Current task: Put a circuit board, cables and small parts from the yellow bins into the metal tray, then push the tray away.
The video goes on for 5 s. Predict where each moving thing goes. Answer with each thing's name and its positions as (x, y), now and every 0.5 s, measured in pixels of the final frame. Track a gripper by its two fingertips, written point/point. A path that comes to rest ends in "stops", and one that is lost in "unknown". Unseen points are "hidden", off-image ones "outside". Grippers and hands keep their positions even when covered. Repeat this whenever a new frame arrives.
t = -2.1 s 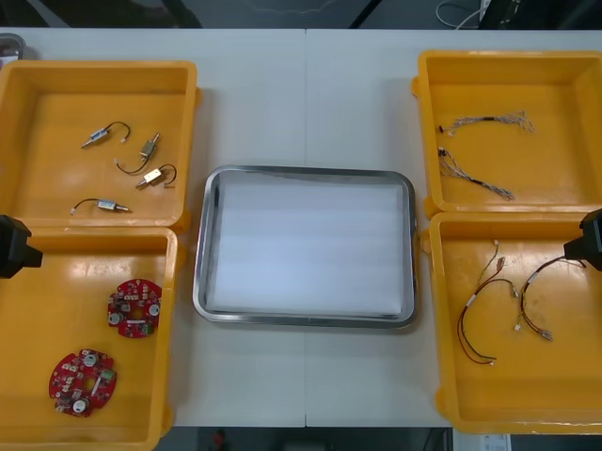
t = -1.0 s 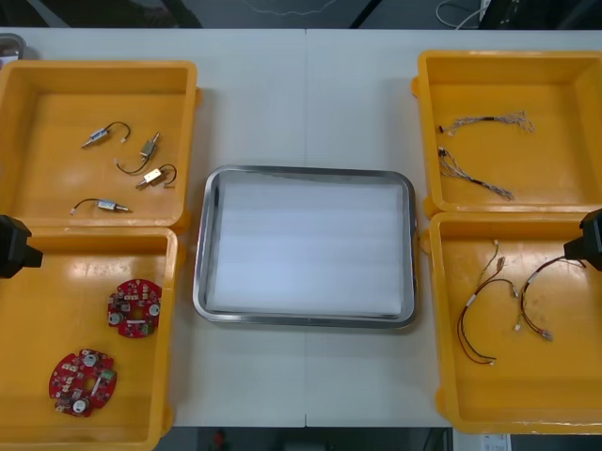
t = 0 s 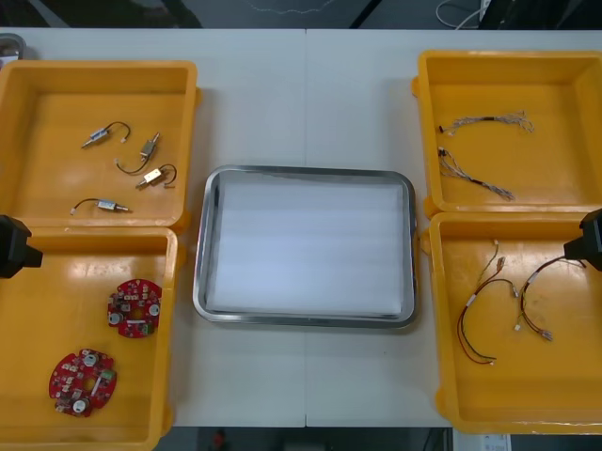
round red circuit board: (83, 382) (83, 382) (83, 382) (83, 382) (83, 382) (83, 382) (83, 382) (83, 382) (83, 383) (82, 388) (81, 397)
robot's left gripper: (36, 261)/outside (36, 261)/outside (36, 261)/outside (36, 266)/outside (34, 274)/outside (31, 296)/outside (76, 309)/(40, 317) (97, 340)/(62, 349) (113, 344)/(80, 352) (115, 353)/(83, 361) (109, 360)/(77, 368)
robot's right gripper: (566, 254)/outside (566, 254)/outside (566, 254)/outside (566, 254)/outside (566, 254)/outside (581, 246)/outside (572, 274)/outside (555, 269)/(589, 283) (537, 259)/(565, 277) (528, 268)/(554, 287) (515, 275)/(540, 293)

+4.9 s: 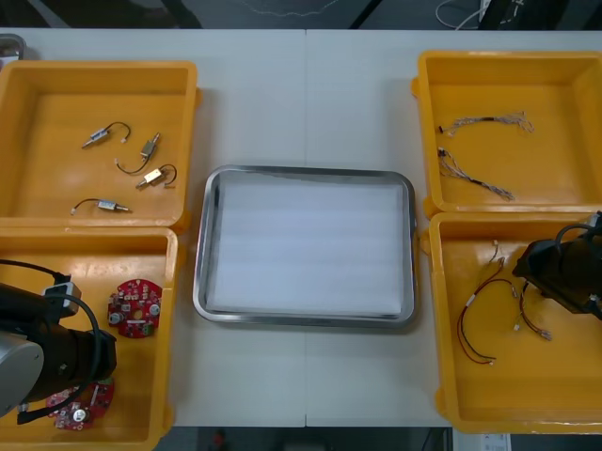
round red circuit board: (81, 397) (81, 398) (82, 399) (72, 388) (75, 349) (114, 291) (167, 274) (217, 269) (240, 273) (247, 275) (247, 275)
red, black and yellow cable: (538, 287) (539, 289) (545, 289) (571, 281) (585, 270) hidden hidden (578, 273) (558, 276) (558, 275) (548, 264)
robot's left gripper: (110, 359)/(77, 367) (101, 363)/(83, 368) (99, 365)/(88, 367) (83, 361)/(72, 363) (76, 318)/(64, 320) (129, 256)/(119, 254) (195, 244)/(185, 240) (250, 255)/(241, 251) (267, 259)/(258, 256) (277, 261)/(250, 251) (254, 239)/(224, 230)
robot's right gripper: (516, 274)/(541, 292) (525, 284)/(530, 287) (536, 288)/(537, 289) (564, 282)/(565, 283) outside (599, 251)/(600, 251) (590, 273)/(592, 273) (572, 284)/(573, 283) (555, 284)/(556, 283) (555, 284)/(556, 283) (544, 270)/(546, 269)

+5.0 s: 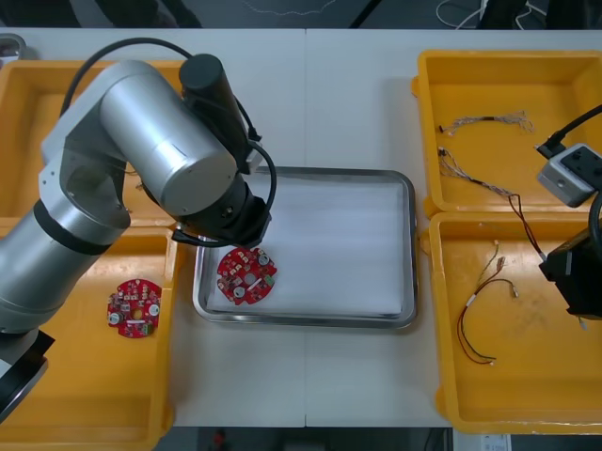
red, black and yellow cable: (548, 264) (469, 264) (412, 267) hidden hidden hidden (335, 278) stops
small metal solenoid with lead: hidden hidden (102, 134) (102, 134) (102, 134) (102, 134) (102, 134) (102, 134) (103, 134) (101, 136) (91, 142)
robot's left gripper: (254, 239)/(224, 230) (205, 179)/(171, 176) (133, 149)/(99, 153) (101, 133)/(68, 133) (99, 128)/(69, 128) (96, 127)/(68, 124) (100, 126)/(73, 125) (113, 135)/(88, 135) (112, 135)/(99, 135) (109, 139)/(101, 138) (84, 149)/(75, 148)
robot's right gripper: (544, 270)/(546, 269) (471, 268)/(471, 267) (413, 263)/(413, 261) (360, 257)/(360, 256) (355, 271)/(355, 269) (341, 283)/(341, 282) (347, 286)/(346, 256) (356, 277)/(357, 244) (369, 239)/(375, 204) (394, 182)/(407, 148) (473, 160)/(494, 129)

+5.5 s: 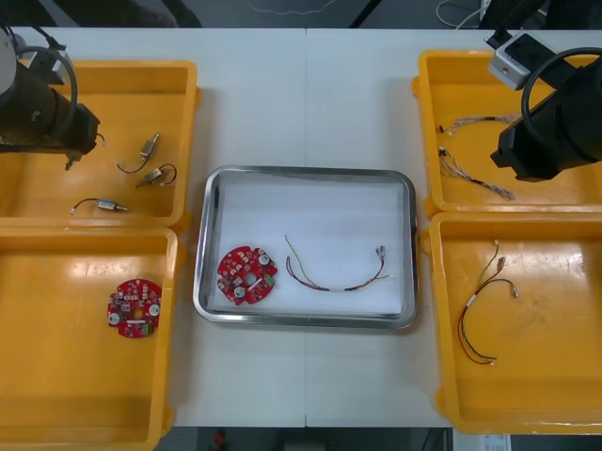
small metal solenoid with lead: (80, 148) (123, 168) (197, 202) (235, 207) (241, 211) stops
robot's left gripper: (87, 149)/(76, 149) (132, 167)/(121, 166) (207, 200)/(196, 199) (246, 205)/(236, 204) (249, 209)/(240, 208) (258, 210)/(230, 206) (234, 196)/(203, 194) (193, 163)/(161, 167) (151, 151)/(119, 159) (131, 160)/(99, 169) (126, 173)/(97, 187)
robot's right gripper: (496, 160)/(526, 137) (530, 154)/(565, 137) (533, 165)/(565, 153) (531, 158)/(554, 138) (509, 166)/(528, 145) (494, 178)/(511, 158) (487, 194)/(503, 175) (480, 198)/(496, 179) (472, 195)/(488, 177) stops

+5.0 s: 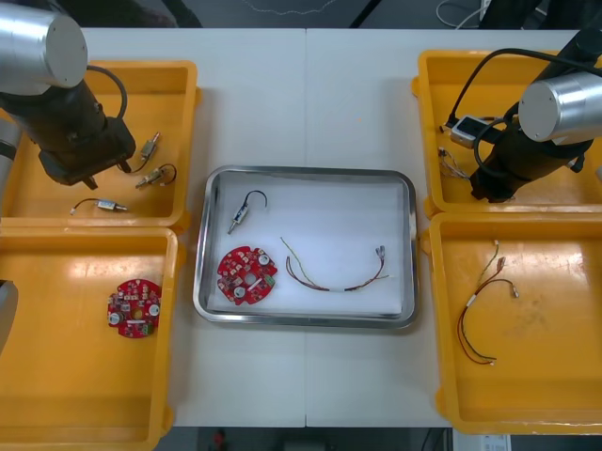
grey twisted wire harness: (470, 178) (473, 176) (480, 171) (496, 159) (480, 143) (443, 156) (403, 178) (375, 195) (363, 206) (352, 217) (347, 222)
small metal solenoid with lead: (104, 205) (104, 205) (104, 205) (108, 202) (114, 196) (115, 177) (114, 155) (116, 142) (120, 143) (124, 143) (127, 144)
robot's left gripper: (126, 173)/(97, 187) (123, 189)/(97, 204) (125, 197)/(100, 213) (132, 199)/(108, 215) (126, 202)/(119, 207) (117, 191)/(110, 195) (110, 164)/(102, 169) (128, 143)/(120, 146) (136, 144)/(128, 147) (136, 146)/(127, 147) (134, 149)/(125, 150)
robot's right gripper: (475, 196)/(491, 177) (482, 188)/(483, 187) (491, 178)/(491, 178) (514, 173)/(514, 173) (495, 149)/(495, 149) (465, 143)/(465, 143) (424, 172)/(424, 172) (385, 192)/(385, 191) (365, 212)/(365, 212) (359, 226)/(360, 208) (361, 238)/(363, 209)

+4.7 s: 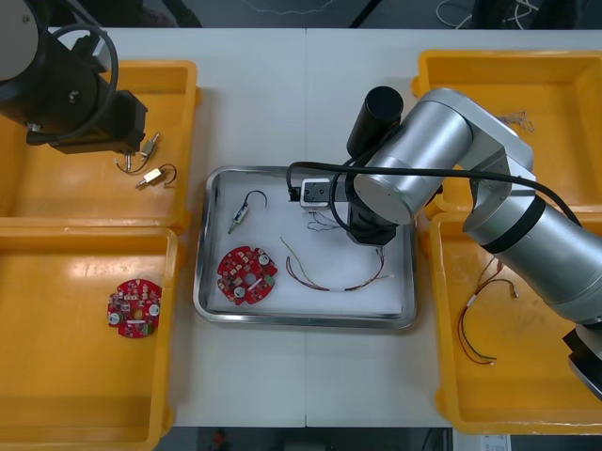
small metal solenoid with lead: (126, 144) (128, 145) (131, 147) (168, 164) (231, 184) (270, 197) (271, 204) (272, 210) stops
robot's left gripper: (135, 148)/(126, 149) (135, 149)/(126, 150) (139, 152)/(130, 153) (169, 173)/(160, 173) (255, 187)/(247, 186) (280, 209)/(272, 208) (276, 218)/(269, 216) (286, 220)/(259, 215) (267, 198)/(236, 194) (231, 170)/(198, 167) (141, 185)/(107, 186)
robot's right gripper: (358, 232)/(360, 203) (364, 235)/(366, 205) (376, 224)/(378, 191) (407, 187)/(425, 158) (468, 165)/(498, 147) (545, 199)/(582, 192) (591, 236)/outside (592, 254)/outside (588, 252)/outside (580, 252)/outside (492, 243)/(524, 232)

